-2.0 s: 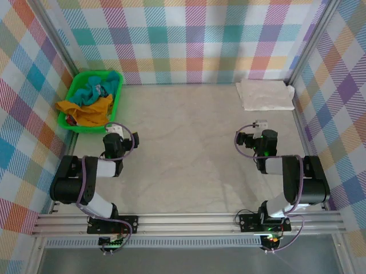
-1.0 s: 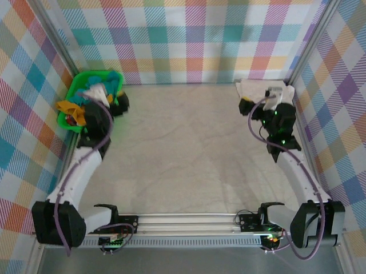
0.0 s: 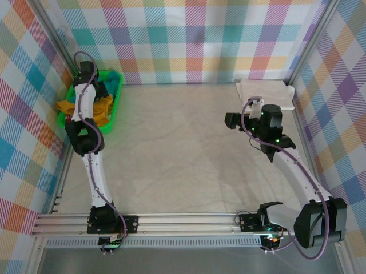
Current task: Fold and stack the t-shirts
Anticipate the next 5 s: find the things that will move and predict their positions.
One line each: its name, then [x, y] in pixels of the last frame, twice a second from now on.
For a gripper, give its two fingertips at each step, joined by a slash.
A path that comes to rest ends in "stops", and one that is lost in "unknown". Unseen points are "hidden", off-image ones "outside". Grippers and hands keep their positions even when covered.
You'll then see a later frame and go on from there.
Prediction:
teal t-shirt with star print: [96, 90] [97, 67] [155, 102] [206, 131] [206, 131] [206, 131] [204, 129] [182, 139] [178, 142] [178, 142] [175, 139]
robot's left gripper: [96, 94]/[97, 94] [84, 45]/[84, 45] [147, 16]/[147, 16] [158, 114]/[171, 113] [168, 137]/[181, 137] [184, 147]/[190, 148] [183, 133]/[183, 133] [164, 123]/[169, 124] [161, 134]/[175, 137] [158, 142]/[165, 143] [153, 134]/[153, 134]
robot's right gripper: [228, 114]/[245, 114] [226, 113]/[242, 113] [226, 105]/[243, 106] [232, 107]/[251, 109] [233, 127]/[248, 134] [228, 149]/[238, 157] [229, 145]/[230, 145] [226, 139]/[228, 141] [216, 146]/[221, 149] [201, 156]/[208, 159] [199, 154]/[199, 154]

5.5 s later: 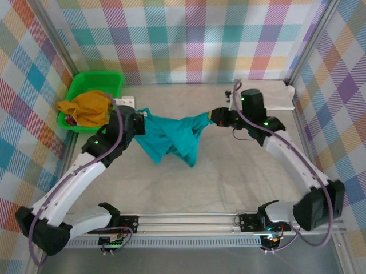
teal t-shirt with star print: [173, 135] [184, 135] [201, 150] [201, 150] [202, 149] [202, 149] [200, 145] [189, 120] [181, 88] [186, 108] [191, 129]
robot's left gripper: [135, 115]/[135, 115] [116, 109]/[116, 109] [135, 134]/[146, 133] [176, 160]/[187, 162] [181, 159]/[191, 161] [185, 162]/[185, 162] [167, 134]/[167, 134] [129, 88]/[130, 88] [135, 26]/[135, 26] [127, 87]/[127, 87] [136, 149]/[136, 149]
robot's right gripper: [209, 115]/[210, 115] [241, 106]/[241, 106] [233, 123]/[233, 123] [235, 121]/[235, 121] [235, 120]/[235, 120] [234, 120]/[234, 120] [240, 115]/[241, 115] [247, 85]/[247, 85] [245, 30]/[245, 30] [242, 75]/[242, 75] [240, 131]/[240, 131]

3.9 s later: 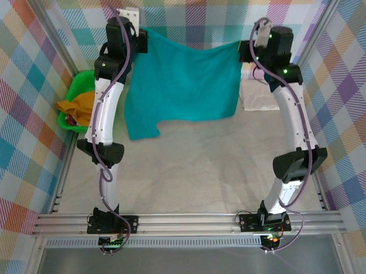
teal t-shirt with star print: [180, 83] [185, 104] [190, 125] [194, 146] [190, 149] [186, 152] [183, 152] [182, 150] stops
robot's left gripper: [137, 30]/[137, 30] [125, 57]/[125, 58] [137, 154]/[137, 154] [142, 170]/[144, 170] [139, 152]/[153, 153] [160, 141]/[171, 143] [166, 132]/[166, 132] [145, 127]/[145, 127] [129, 123]/[137, 123] [153, 107]/[155, 107] [152, 107]/[152, 107]
robot's right gripper: [243, 44]/[243, 44] [245, 53]/[245, 53] [239, 134]/[239, 134] [238, 146]/[245, 148] [238, 133]/[246, 136] [231, 120]/[238, 123] [233, 123]/[237, 126] [237, 129]/[238, 130] [238, 128]/[239, 129] [232, 122]/[232, 122] [231, 123]/[231, 123]

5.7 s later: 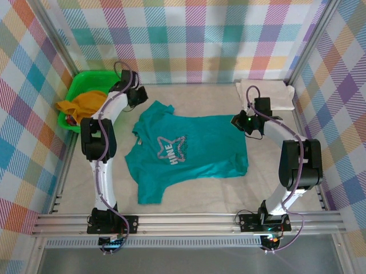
teal t-shirt with star print: [181, 148] [181, 148] [180, 147] [178, 145] [176, 144] [176, 142] [177, 134] stops
robot's left gripper: [144, 99]/[144, 99] [161, 109]/[161, 109] [153, 102]/[153, 102] [145, 95]/[145, 94] [156, 94]/[156, 94] [152, 130]/[152, 130] [162, 103]/[162, 103] [145, 100]/[149, 98] [128, 167]/[137, 163] [127, 181]/[136, 176] [134, 179]/[136, 179]
robot's right gripper: [232, 122]/[232, 122] [232, 124]/[232, 124] [233, 123]/[233, 123] [233, 120]/[234, 120] [230, 120]/[230, 120] [228, 122]/[228, 122] [225, 108]/[225, 108] [227, 105]/[228, 105] [227, 149]/[233, 152] [225, 150]/[230, 153] [224, 150]/[229, 152]

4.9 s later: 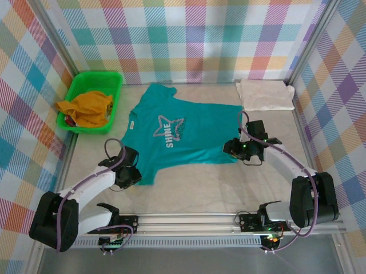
teal t-shirt with star print: [177, 132] [177, 132] [177, 132] [177, 133] [176, 145] [176, 145] [175, 140] [174, 134] stops
robot's left gripper: [132, 182]/[137, 179] [134, 176]/[135, 176] [135, 176]/[135, 176] [133, 176]/[133, 176] [129, 187]/[129, 187] [129, 189]/[130, 189] [130, 189]/[130, 189] [132, 182]/[132, 182] [136, 166]/[136, 166] [133, 173]/[133, 173] [132, 178]/[132, 177]
robot's right gripper: [224, 150]/[229, 152] [223, 151]/[229, 154] [222, 148]/[228, 151] [225, 148]/[226, 148] [232, 174]/[236, 176] [233, 174]/[237, 176] [227, 144]/[227, 144] [217, 124]/[218, 124] [214, 112]/[215, 113] [230, 148]/[236, 151] [235, 164]/[242, 169]

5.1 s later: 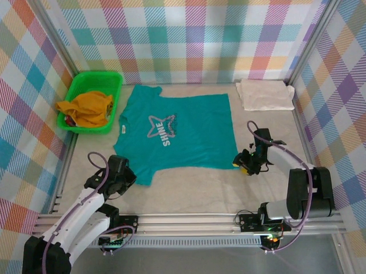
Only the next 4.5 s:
robot's left gripper: [132, 179]/[132, 179] [132, 180]/[132, 180] [131, 180]/[132, 179] [130, 178]/[130, 178] [129, 172]/[129, 172] [132, 143]/[133, 143] [130, 137]/[130, 137] [132, 135]/[132, 135] [133, 131]/[134, 131] [126, 130]/[135, 127]
robot's right gripper: [235, 165]/[241, 170] [235, 167]/[238, 170] [235, 165]/[236, 165] [237, 163]/[237, 163] [239, 163]/[239, 163] [237, 142]/[238, 142] [237, 133]/[237, 133] [233, 134]/[233, 134] [232, 129]/[232, 129] [229, 123]/[233, 125]

